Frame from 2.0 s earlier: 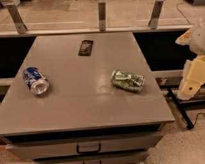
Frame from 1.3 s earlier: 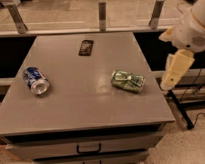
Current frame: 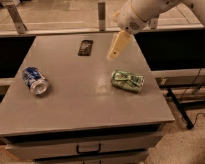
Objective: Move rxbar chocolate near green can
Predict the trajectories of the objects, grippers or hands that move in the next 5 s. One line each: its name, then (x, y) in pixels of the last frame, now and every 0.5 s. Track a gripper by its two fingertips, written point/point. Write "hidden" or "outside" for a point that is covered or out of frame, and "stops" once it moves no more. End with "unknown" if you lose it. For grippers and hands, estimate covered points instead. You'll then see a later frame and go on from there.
robot gripper with cream fingers: (109, 60)/(113, 17) (96, 58)/(102, 21) (87, 56)/(98, 26) (82, 56)/(94, 31) (78, 55)/(91, 36) (78, 54)/(87, 40) (78, 53)/(86, 41) (78, 52)/(85, 42) (78, 52)/(85, 42) (83, 39)/(86, 30) (89, 15)/(88, 12)

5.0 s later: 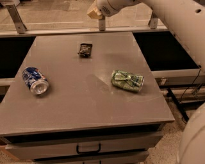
dark chocolate rxbar: (85, 50) (85, 50) (85, 50) (85, 50) (85, 50) (85, 50) (85, 50) (85, 50) (84, 50) (83, 51) (80, 51)
robot gripper with cream fingers: (89, 15)/(88, 12) (88, 18)/(87, 15) (88, 23)/(87, 20) (84, 34)/(84, 29) (81, 44)/(86, 30) (78, 52)/(89, 29) (78, 56)/(90, 33) (79, 59)/(91, 38) (79, 59)/(89, 42) (79, 58)/(87, 45) (79, 57)/(85, 48)

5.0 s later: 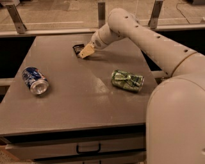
dark chocolate rxbar: (80, 51) (79, 50) (79, 49) (81, 40) (87, 14) (85, 14) (86, 18) (87, 26) (91, 36) (103, 46) (109, 53)
robot gripper with cream fingers: (79, 57)/(85, 48) (80, 55)/(83, 49) (81, 54)/(82, 50) (82, 43)/(83, 39) (86, 9)/(86, 6) (84, 8)/(84, 5) (84, 12)/(85, 10) (86, 20)/(87, 17) (91, 29)/(91, 27) (102, 41)/(103, 38) (108, 50)/(109, 47)

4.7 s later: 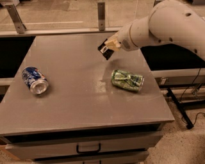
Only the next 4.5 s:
dark chocolate rxbar: (106, 49) (110, 55) (111, 59) (111, 63) stops
robot gripper with cream fingers: (105, 45)/(106, 42) (109, 53)/(110, 50) (111, 57)/(112, 54) (110, 62)/(116, 52) (107, 66)/(121, 48) (108, 61)/(128, 37) (116, 41)/(137, 17) (121, 24)/(143, 2) (123, 16)/(146, 0) (126, 11)/(149, 0)

